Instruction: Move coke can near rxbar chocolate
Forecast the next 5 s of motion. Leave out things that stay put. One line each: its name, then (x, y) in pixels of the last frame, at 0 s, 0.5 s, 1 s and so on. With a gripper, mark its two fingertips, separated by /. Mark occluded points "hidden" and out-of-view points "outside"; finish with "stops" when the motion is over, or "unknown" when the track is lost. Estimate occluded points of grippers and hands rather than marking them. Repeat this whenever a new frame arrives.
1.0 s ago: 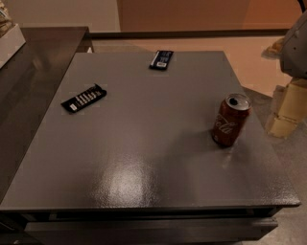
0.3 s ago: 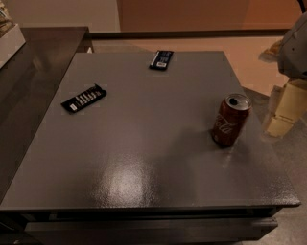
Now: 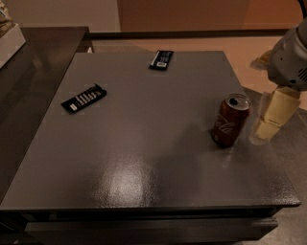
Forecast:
red coke can: (231, 121) (231, 121) (231, 121) (230, 120) (227, 116) (216, 110) (194, 102) (172, 93) (153, 87) (139, 84) (126, 85)
robot gripper with yellow fingers: (255, 142)/(252, 65) (243, 143)/(245, 72) (237, 145)/(241, 78) (231, 133)/(232, 94) (226, 122)/(226, 96) (215, 114)/(216, 90) (190, 105)/(194, 82) (166, 96)/(172, 74) (146, 90)/(154, 69) (132, 87)/(140, 67) (118, 87)/(126, 67)

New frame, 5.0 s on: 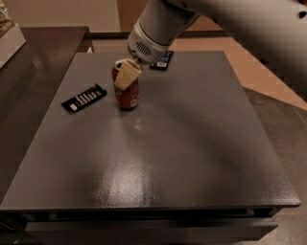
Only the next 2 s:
red coke can: (126, 85) (118, 87) (111, 89) (110, 90) (113, 90)
robot gripper with yellow fingers: (118, 87)/(126, 67) (110, 89)/(119, 69) (103, 91)/(112, 71) (99, 94)/(110, 71) (96, 100)/(113, 68)

